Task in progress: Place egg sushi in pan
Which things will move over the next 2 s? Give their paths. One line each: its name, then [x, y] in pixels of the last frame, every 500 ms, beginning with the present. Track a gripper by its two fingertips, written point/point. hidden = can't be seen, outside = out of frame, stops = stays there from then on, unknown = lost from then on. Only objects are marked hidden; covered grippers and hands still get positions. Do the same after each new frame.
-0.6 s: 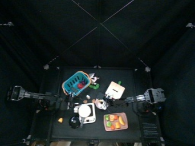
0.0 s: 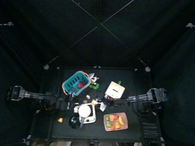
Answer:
yellow egg sushi: [95, 102] [90, 105] [85, 108] [83, 111] [82, 112]
right gripper: [94, 104]/[96, 101] [90, 108]/[91, 104] [85, 110]/[86, 107] [83, 112]/[84, 109] [83, 113]/[83, 110]

